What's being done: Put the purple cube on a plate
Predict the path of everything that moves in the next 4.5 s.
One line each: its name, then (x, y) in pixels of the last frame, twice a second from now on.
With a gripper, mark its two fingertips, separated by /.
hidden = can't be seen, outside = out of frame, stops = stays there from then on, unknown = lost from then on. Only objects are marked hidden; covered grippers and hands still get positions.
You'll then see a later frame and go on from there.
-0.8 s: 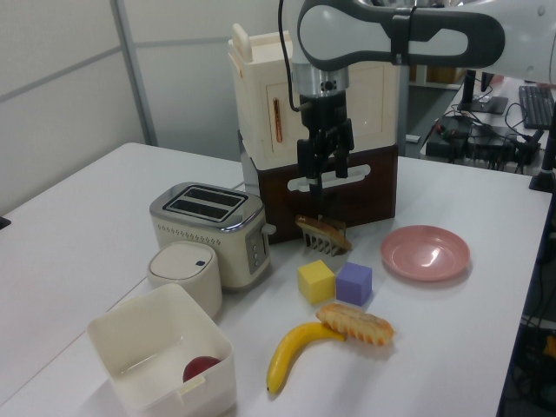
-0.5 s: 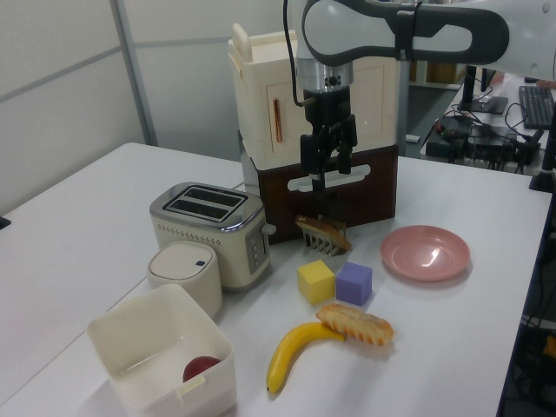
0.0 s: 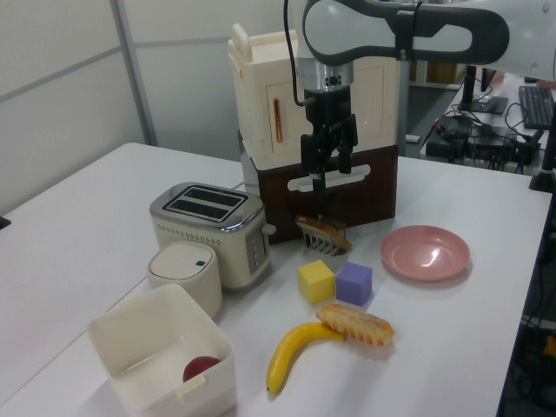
purple cube: (354, 283) (354, 283) (354, 283) (354, 283) (354, 283) (356, 281) (385, 244) (412, 238) (422, 250) (424, 255)
gripper: (345, 174)/(321, 191) (347, 172)/(323, 190) (357, 177)/(333, 196) (346, 221)/(328, 243) (373, 259)/(361, 283) (372, 275)/(363, 294) (398, 241)/(391, 254) (433, 233)/(427, 245) (433, 225)/(421, 243) (393, 205)/(373, 223)

